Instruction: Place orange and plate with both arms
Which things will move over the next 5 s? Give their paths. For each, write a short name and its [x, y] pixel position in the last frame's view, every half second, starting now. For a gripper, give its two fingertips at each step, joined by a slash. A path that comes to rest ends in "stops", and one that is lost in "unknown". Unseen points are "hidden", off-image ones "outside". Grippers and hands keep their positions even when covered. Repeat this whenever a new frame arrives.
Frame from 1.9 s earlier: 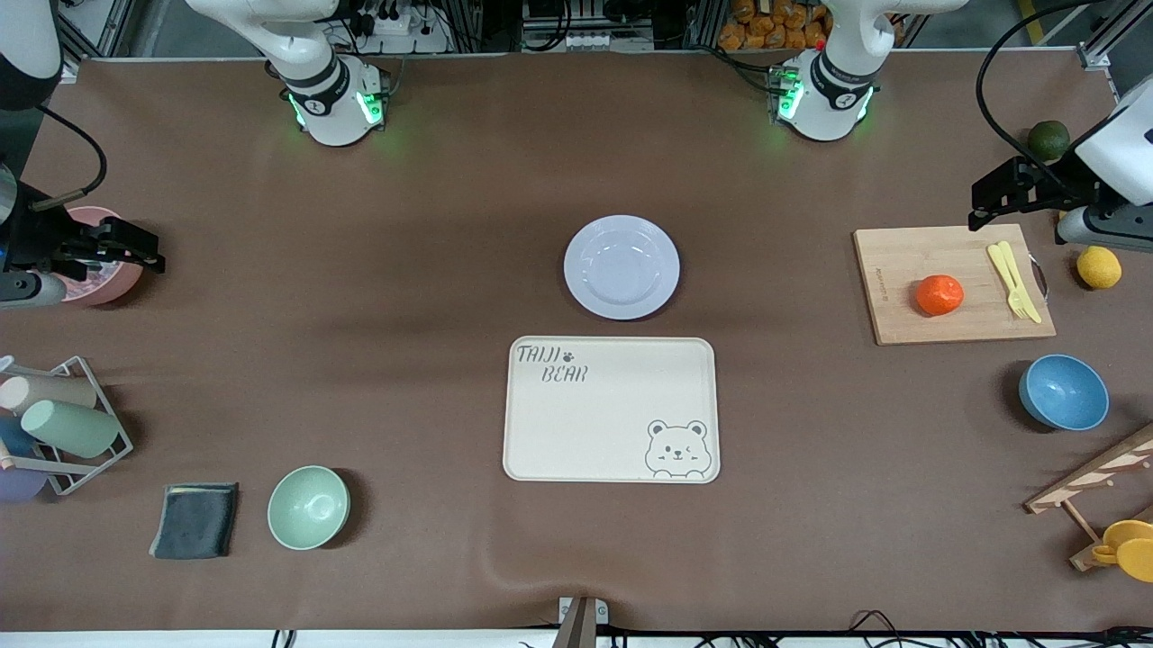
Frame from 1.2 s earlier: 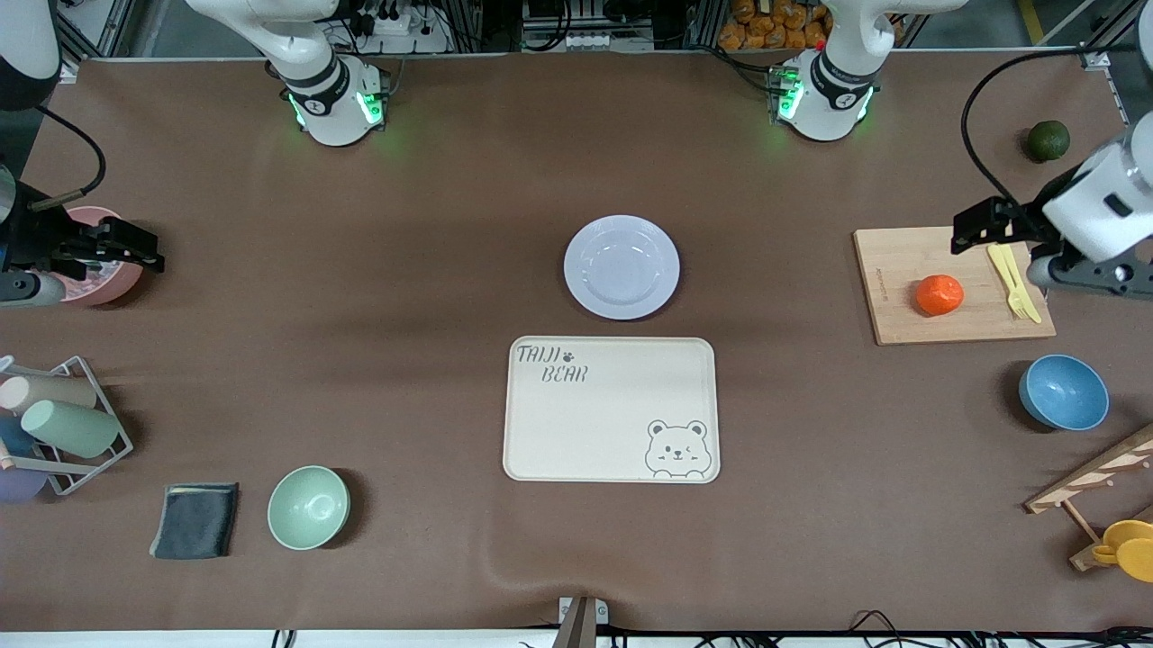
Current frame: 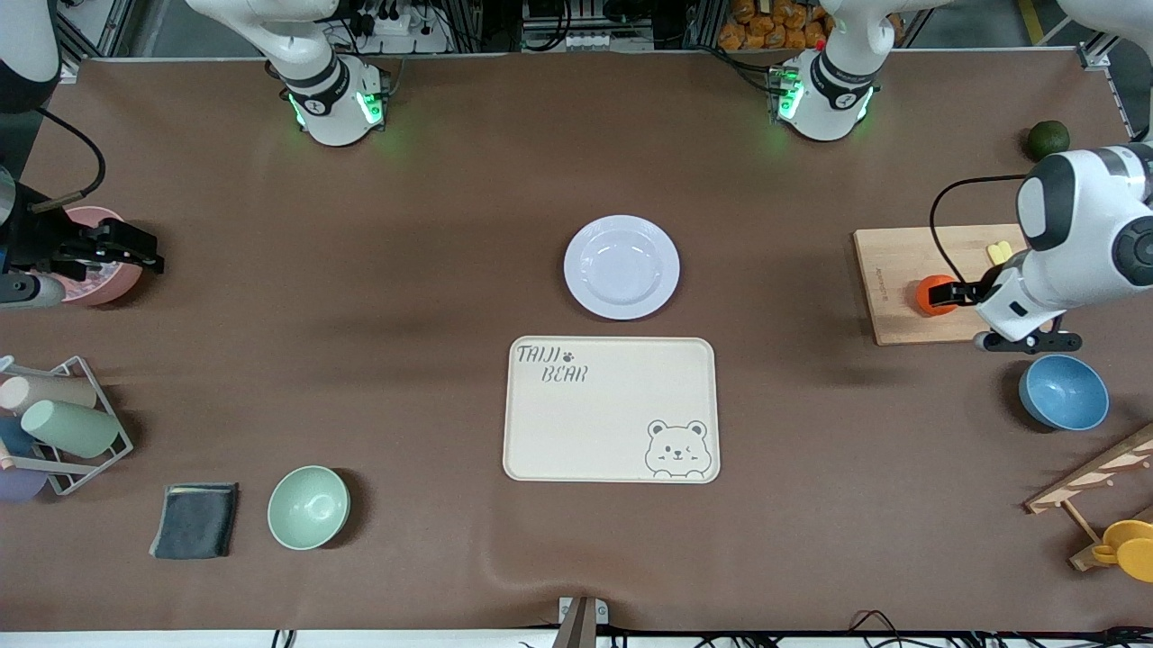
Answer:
orange: [939, 295] [939, 295] [939, 295] [940, 294] [949, 299] [951, 311] [908, 309] [812, 288] [716, 267] [640, 260] hidden
robot's left gripper: [935, 302]/[990, 301] [929, 301]/[981, 303] [920, 300]/[970, 305] [915, 298]/[957, 302] [925, 303]/[961, 307] [949, 320]/[989, 321] [899, 329]/[939, 325] [794, 307]/[832, 302] [694, 279]/[732, 274] [617, 266]/[651, 260] [606, 267]/[640, 262]
robot's right gripper: [87, 273]/[158, 267] [88, 275]/[159, 268] [90, 276]/[161, 270] [91, 276]/[162, 270] [95, 277]/[165, 270] [124, 283]/[188, 276] [182, 292]/[230, 287] [251, 301]/[287, 299] [318, 306]/[346, 305] [374, 301]/[394, 298] [403, 298]/[418, 295]

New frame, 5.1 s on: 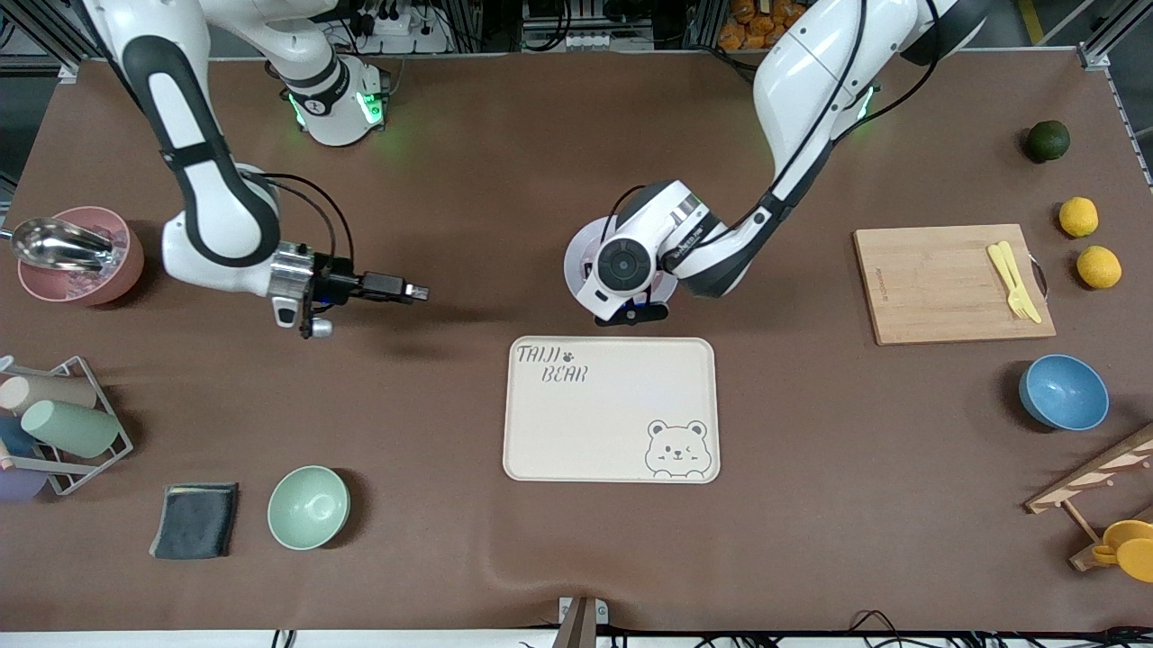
orange: hidden [629, 268] [629, 268] [629, 268] [629, 268] [630, 268] [634, 268] [644, 282] [651, 304] [646, 345] [641, 381]
pale lavender plate: [622, 266] [622, 266] [622, 266] [622, 266] [622, 266] [623, 267] [626, 268] [633, 271] [638, 290] [635, 329] [631, 364]
robot's left gripper: [606, 267]/[643, 263] [605, 290]/[652, 282] [675, 341]/[724, 323] [794, 342]/[850, 325] [847, 328]/[909, 316] [932, 283]/[1003, 281] [932, 222]/[1006, 229] [925, 218]/[998, 228] [929, 220]/[1002, 223] [945, 225]/[1019, 226] [961, 230]/[1034, 229]
robot's right gripper: [414, 297]/[428, 294] [454, 295]/[467, 292] [501, 278]/[514, 275] [531, 270]/[544, 266] [548, 273]/[560, 268] [567, 270]/[580, 265] [579, 267]/[586, 265] [585, 271]/[586, 271] [599, 270]/[599, 270] [587, 306]/[588, 306] [581, 364]/[581, 364]

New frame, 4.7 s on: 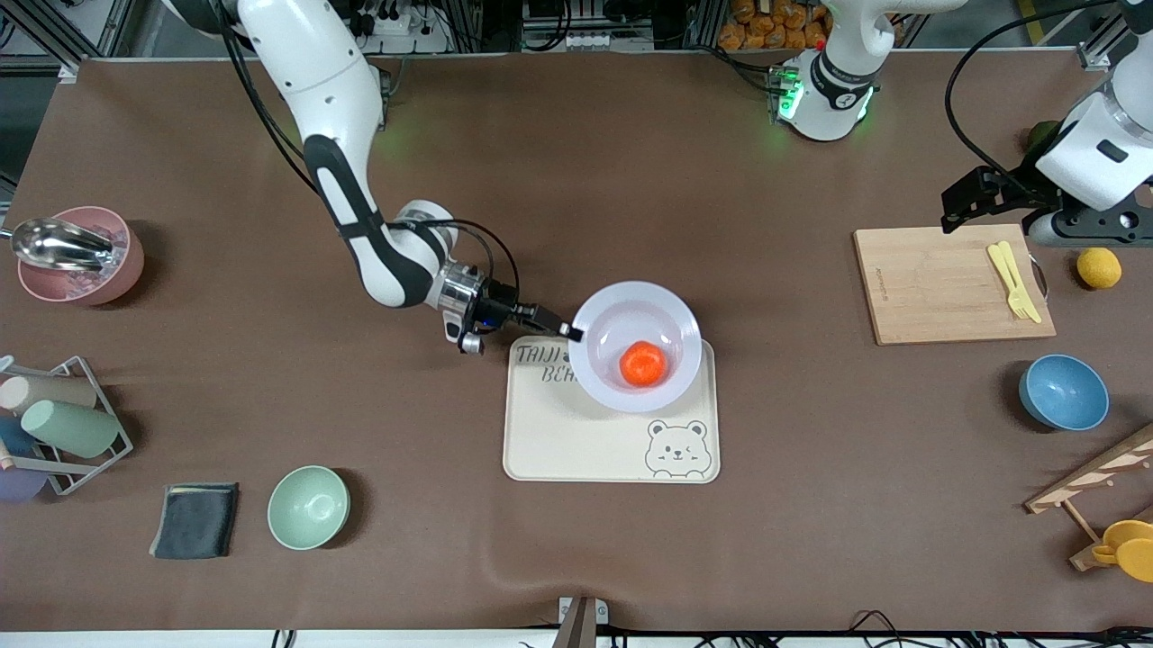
orange: [643, 364] [639, 395] [631, 404] stops
pale lavender plate: [634, 346] [628, 379] [621, 389] stops
robot's left gripper: [946, 228]/[1021, 229] [967, 231]/[1040, 229] [963, 231]/[1036, 229] [959, 230]/[1033, 229] [958, 231]/[1031, 230] [960, 231]/[1034, 230] [967, 234]/[1040, 232] [979, 234]/[1052, 231] stops
robot's right gripper: [583, 335]/[583, 335] [580, 372]/[581, 372] [569, 379]/[572, 379] [559, 386]/[565, 388] [531, 396]/[540, 401] [438, 398]/[464, 407] [347, 397]/[381, 404] [281, 383]/[317, 383] [194, 343]/[244, 337] [152, 310]/[214, 302] [166, 291]/[225, 284]

